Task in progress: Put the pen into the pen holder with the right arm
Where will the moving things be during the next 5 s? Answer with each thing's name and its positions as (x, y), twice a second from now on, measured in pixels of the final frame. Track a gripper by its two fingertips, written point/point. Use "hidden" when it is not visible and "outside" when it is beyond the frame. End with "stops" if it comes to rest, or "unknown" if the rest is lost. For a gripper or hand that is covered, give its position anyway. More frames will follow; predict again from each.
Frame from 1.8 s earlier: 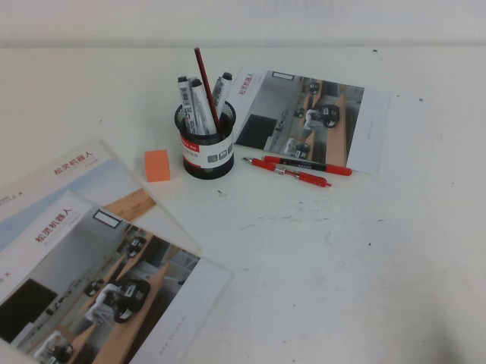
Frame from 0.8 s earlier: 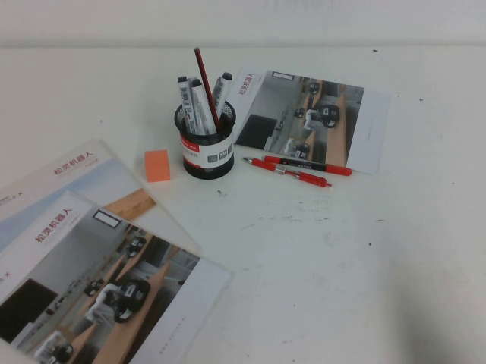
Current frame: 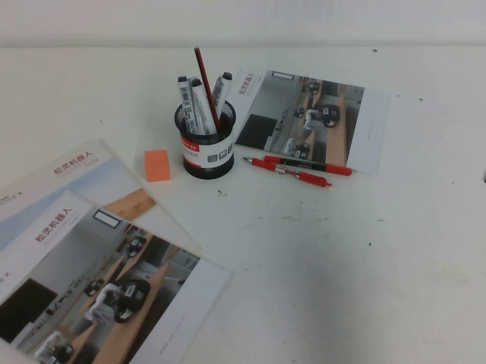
red retractable pen: (288, 172) (288, 172) (288, 172) (288, 172) (288, 171) (289, 170) (289, 170) (289, 172) (289, 181) (292, 181) (298, 176)
black marker with red caps: (308, 165) (308, 165) (308, 165) (308, 165) (308, 165) (308, 165) (308, 165) (307, 169) (298, 190) stops
robot's right gripper: outside (399, 132)/(399, 132) (339, 161)/(339, 161) (306, 182)/(313, 168) (293, 184)/(301, 167) (294, 167)/(303, 150) (295, 171)/(303, 153) (291, 177)/(298, 162) (292, 194)/(296, 187) (292, 189)/(297, 181) (287, 182)/(293, 171)

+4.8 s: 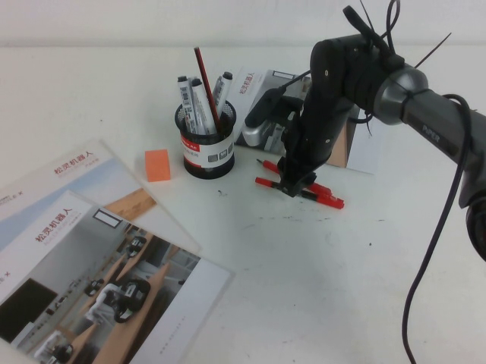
red retractable pen: (296, 177) (301, 174) (302, 173) (301, 162) (307, 112) (277, 72) (207, 73) (197, 103) (190, 127) stops
robot's right gripper: (289, 191)/(298, 176) (283, 171)/(292, 159) (292, 176)/(302, 160) (294, 170)/(297, 167) (284, 111)/(289, 108) (283, 42)/(288, 40) (197, 56)/(201, 53) (195, 90)/(199, 87) (183, 76)/(202, 66) (251, 12)/(251, 12) (427, 64)/(427, 64)

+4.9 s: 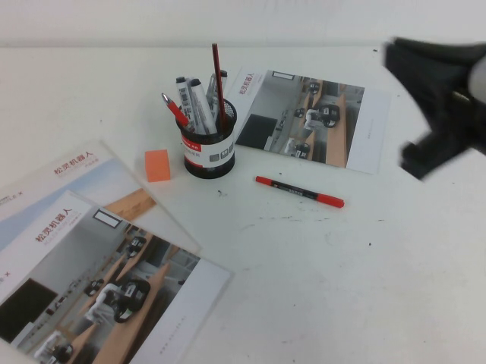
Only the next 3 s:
robot's right gripper: (392, 43)/(392, 43) outside outside outside outside outside outside

